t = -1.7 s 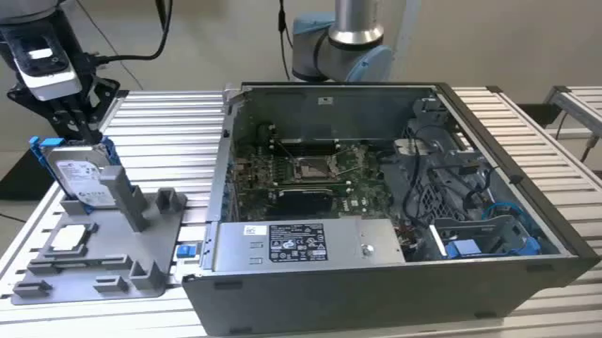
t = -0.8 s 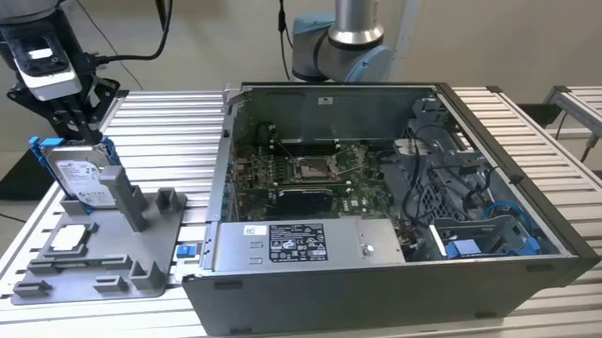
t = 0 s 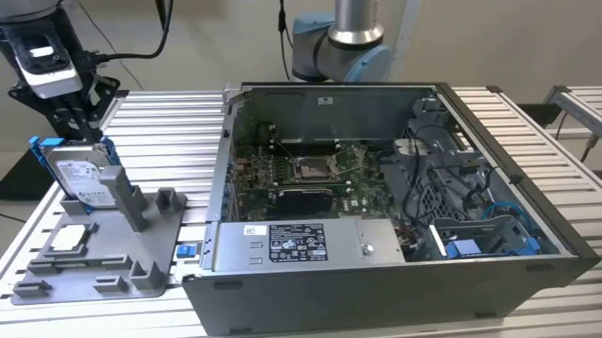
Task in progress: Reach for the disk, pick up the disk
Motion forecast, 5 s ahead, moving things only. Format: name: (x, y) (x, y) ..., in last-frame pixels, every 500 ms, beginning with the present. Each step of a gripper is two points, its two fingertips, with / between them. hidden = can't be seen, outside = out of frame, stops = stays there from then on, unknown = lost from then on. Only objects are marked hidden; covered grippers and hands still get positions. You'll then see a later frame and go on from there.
gripper: (96, 139)/(96, 139) (93, 132)/(93, 132) (81, 130)/(81, 130) (67, 129)/(67, 129) (58, 130)/(58, 130) (52, 134)/(52, 134) stops

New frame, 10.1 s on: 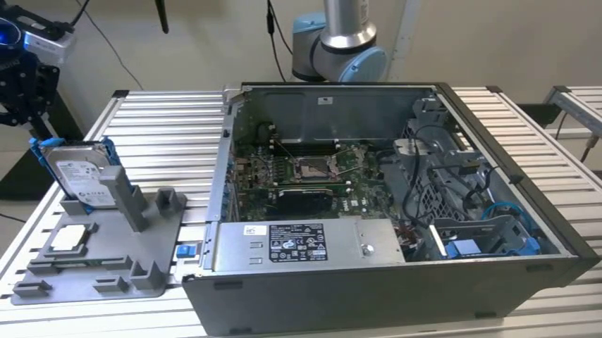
gripper: (45, 137)/(45, 137) (46, 137)/(46, 137) (47, 137)/(47, 137) (50, 136)/(50, 136) (51, 135)/(51, 135) (50, 135)/(50, 135) (49, 135)/(49, 135) (48, 135)/(48, 135) (58, 112)/(27, 147) stops

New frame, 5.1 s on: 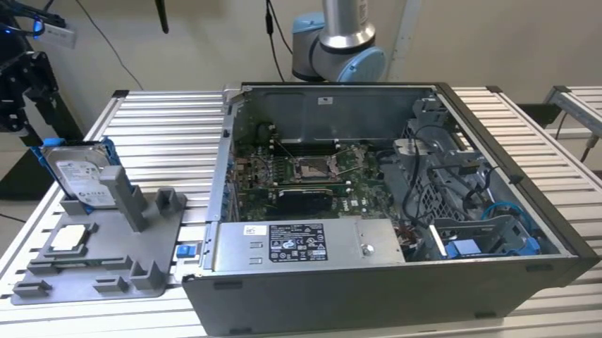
gripper: (58, 112)/(27, 147) (61, 114)/(31, 149) (63, 119)/(35, 153) (63, 123)/(38, 158) (66, 128)/(42, 163) (69, 132)/(45, 167) (72, 136)/(49, 171) (75, 140)/(52, 175) (78, 143)/(55, 178) (81, 145)/(59, 179) (84, 146)/(62, 180)

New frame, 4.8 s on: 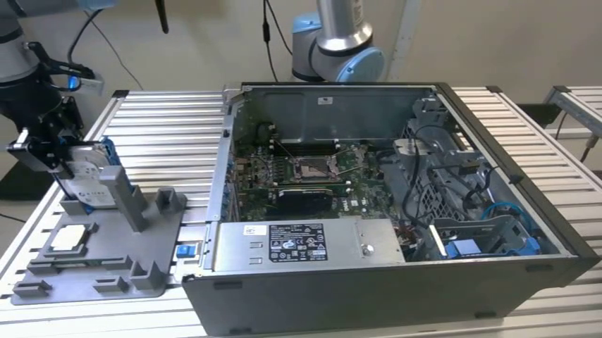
gripper: (84, 146)/(62, 180) (83, 147)/(61, 181) (83, 149)/(61, 183) (84, 150)/(62, 185) (78, 172)/(78, 172) stops

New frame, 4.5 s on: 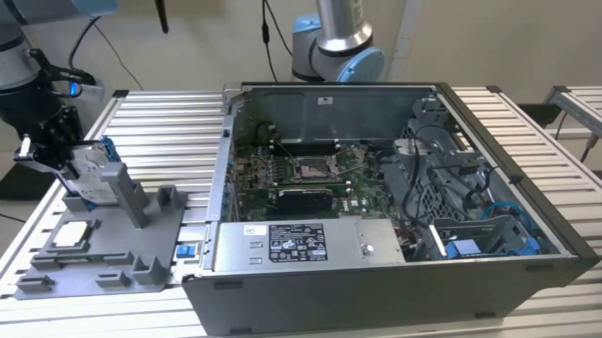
hard disk in blue caddy: (82, 171) (81, 168) (79, 166) (78, 163) (77, 161) (75, 157) (73, 152) (71, 146) (69, 143) (68, 139) (67, 137)
gripper: (78, 172)/(78, 172) (78, 172)/(78, 172) (78, 172)/(78, 172) (75, 168)/(75, 168) (71, 162)/(71, 162) (67, 156)/(67, 156) (63, 150)/(63, 150) (60, 145)/(60, 145) (58, 142)/(58, 142) (56, 139)/(56, 139) (54, 136)/(54, 136)

